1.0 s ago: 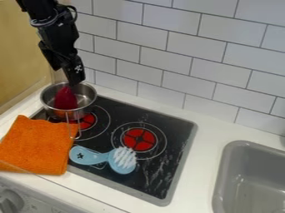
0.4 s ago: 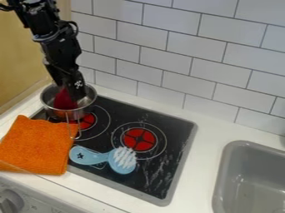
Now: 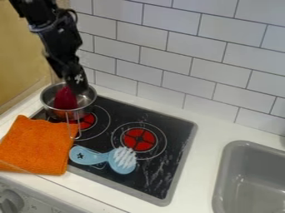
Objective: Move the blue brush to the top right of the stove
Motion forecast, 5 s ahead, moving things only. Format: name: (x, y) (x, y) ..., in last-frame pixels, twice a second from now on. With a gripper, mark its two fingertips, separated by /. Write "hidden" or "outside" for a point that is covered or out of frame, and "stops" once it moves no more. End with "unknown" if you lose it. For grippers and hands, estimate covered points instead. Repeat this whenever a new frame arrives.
blue brush with white bristles: (106, 159) (106, 159) (106, 159) (106, 162) (108, 168) (107, 165) (111, 161) (143, 144) (173, 121) (181, 112) (178, 117)
black robot gripper: (81, 92)/(71, 87) (95, 118)/(84, 111) (106, 146)/(96, 135) (113, 175)/(108, 158) (122, 189)/(120, 170) (127, 185)/(124, 166) (136, 179)/(132, 162) (176, 155)/(165, 142) (204, 128)/(184, 116) (206, 115)/(180, 103) (200, 121)/(175, 108)

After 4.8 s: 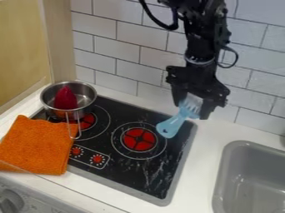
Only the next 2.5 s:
blue brush with white bristles: (181, 115) (173, 120) (168, 126) (166, 132) stops
black robot gripper: (204, 119)/(178, 105) (195, 123)/(170, 111) (190, 129)/(165, 117) (189, 135)/(162, 122) (187, 134)/(157, 121) (185, 133)/(155, 120)

